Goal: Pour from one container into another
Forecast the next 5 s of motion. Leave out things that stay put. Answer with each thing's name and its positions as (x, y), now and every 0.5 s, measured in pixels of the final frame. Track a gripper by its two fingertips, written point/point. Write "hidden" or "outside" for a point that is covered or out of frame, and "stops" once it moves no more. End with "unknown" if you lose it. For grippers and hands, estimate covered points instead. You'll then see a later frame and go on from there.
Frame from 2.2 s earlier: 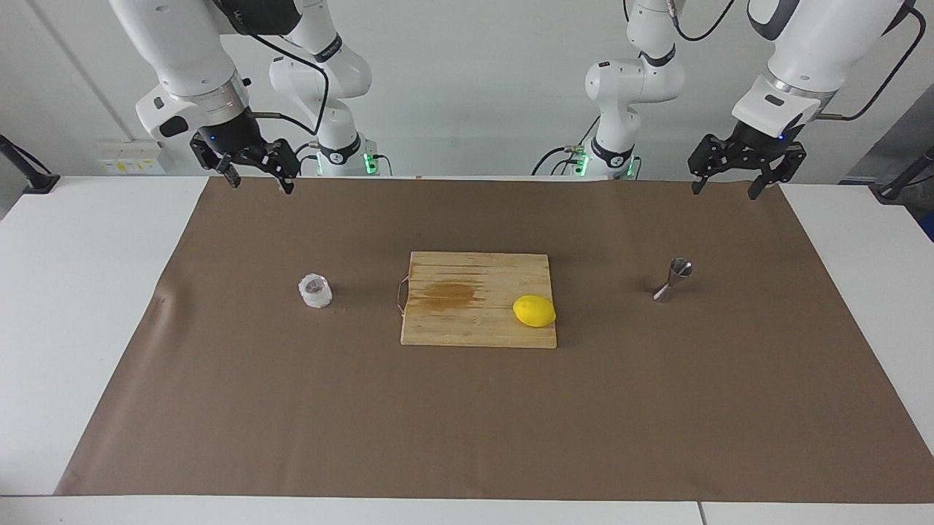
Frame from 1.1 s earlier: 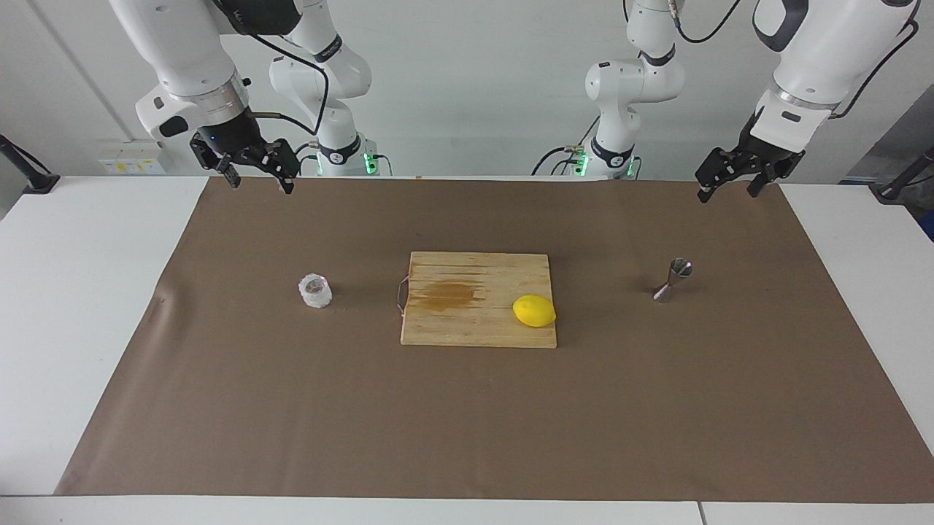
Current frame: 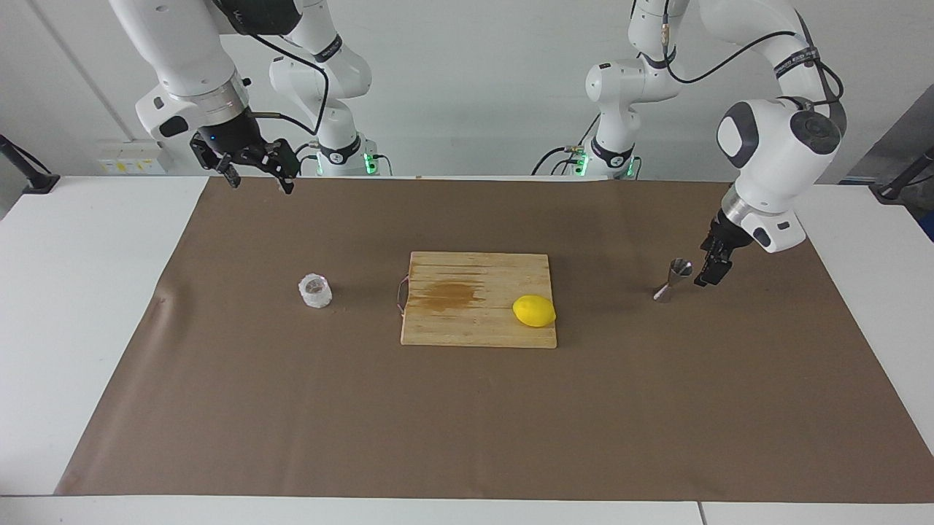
metal jigger: (673, 279) (673, 279) (673, 279) (673, 279) (673, 279) (673, 280) (674, 281) (674, 280) (653, 272) (628, 262) (594, 255)
robot's left gripper: (705, 279)/(711, 247) (687, 287)/(689, 254) (682, 288)/(683, 256) (683, 290)/(682, 258) (682, 290)/(682, 261) (679, 284)/(679, 269) (685, 286)/(685, 271) (678, 282)/(681, 267) (651, 271)/(657, 257) (623, 263)/(630, 249) (593, 257)/(600, 243)

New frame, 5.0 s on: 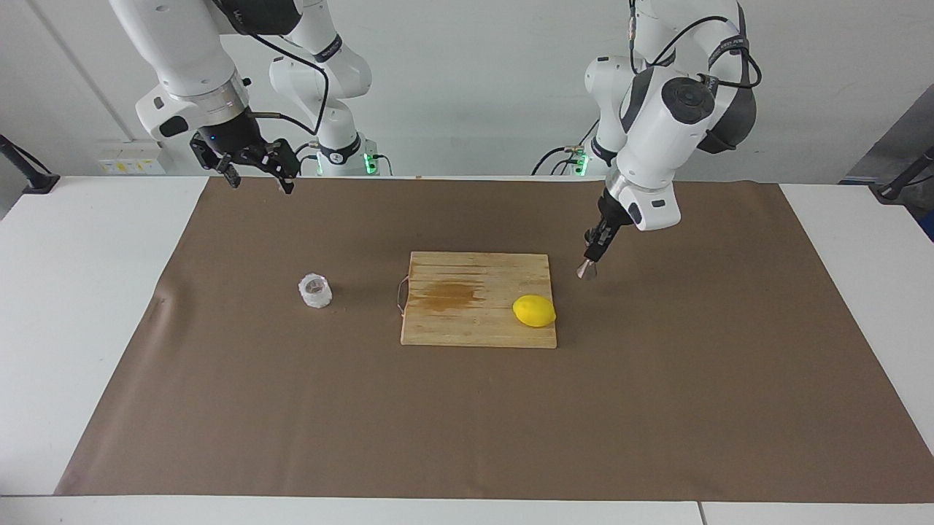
metal jigger: (594, 255) (542, 255) (498, 264) (466, 270) (445, 271) stops
robot's left gripper: (593, 257)/(600, 243) (546, 255)/(552, 240) (493, 267)/(499, 252) (461, 285)/(466, 269) (440, 276)/(445, 260) (439, 280)/(445, 265) (438, 283)/(445, 264) (443, 288)/(456, 255) (486, 270)/(504, 238) (574, 260)/(602, 234) (645, 254)/(684, 239)

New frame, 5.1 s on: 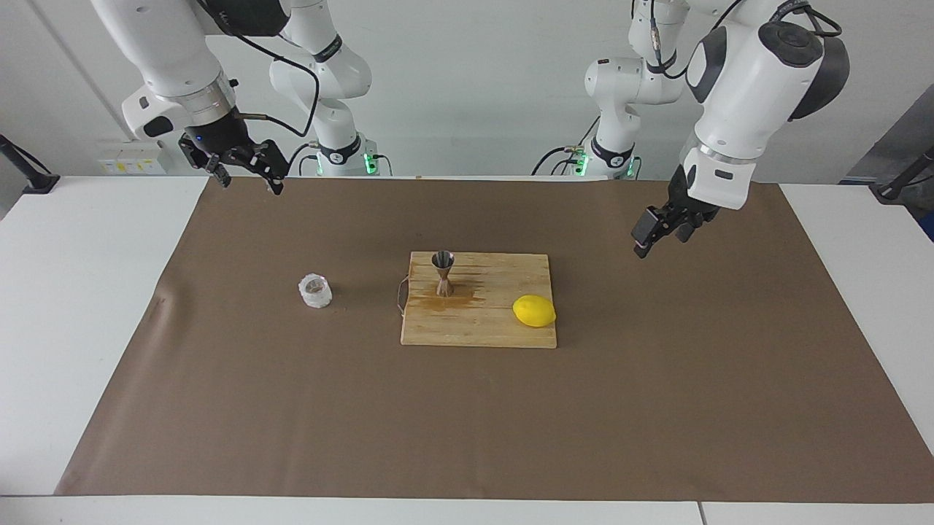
robot's left gripper: (652, 254)/(693, 241) (684, 249)/(732, 247) (706, 234)/(758, 238) (716, 221)/(769, 222) (718, 207)/(772, 208) stops
robot's right gripper: (229, 183)/(277, 190) (228, 183)/(277, 190) (228, 183)/(277, 190) (228, 183)/(277, 190) (229, 182)/(278, 189) (226, 177)/(275, 183) (229, 187)/(280, 185) (237, 200)/(287, 190) (250, 225)/(296, 204) (267, 255)/(298, 223) (280, 291)/(301, 256)

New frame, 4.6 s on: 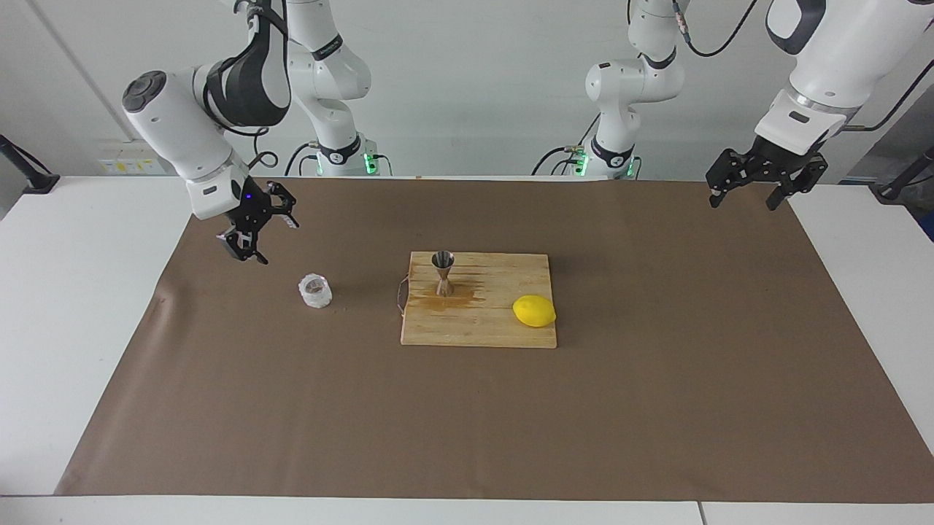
robot's right gripper: (266, 258)/(295, 226) (282, 293)/(302, 258) (288, 296)/(303, 262) (294, 300)/(308, 268) (305, 311)/(319, 280) (315, 312)/(328, 280) (317, 312)/(329, 282) (321, 309)/(329, 289) (319, 308)/(326, 291) (324, 309)/(331, 292) (332, 308)/(340, 290)

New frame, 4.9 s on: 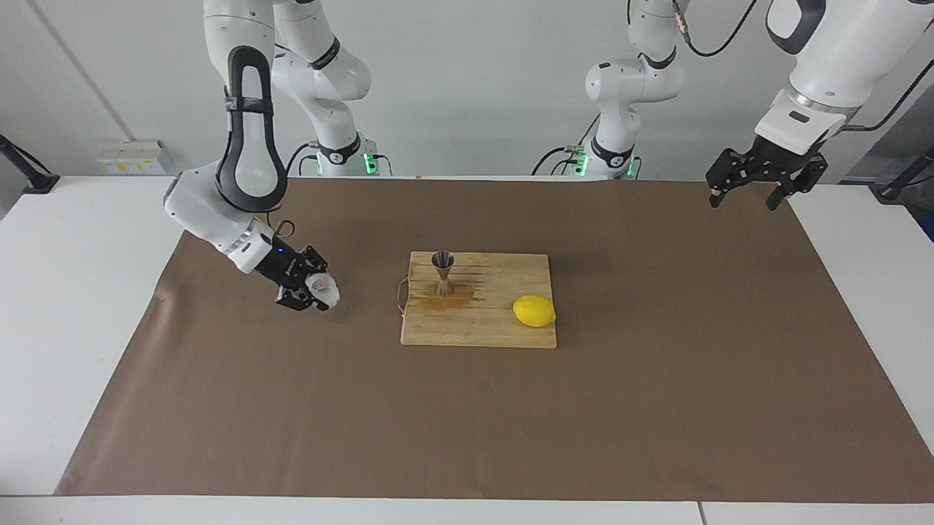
small translucent cup: (323, 290) (345, 284) (367, 276) (381, 270) (404, 261) (416, 257) stops
robot's right gripper: (331, 308)/(338, 290) (347, 305)/(355, 286) (367, 298)/(372, 279) (386, 289)/(388, 271) (403, 283)/(405, 264) (413, 278)/(415, 260) (414, 276)/(415, 259) stops

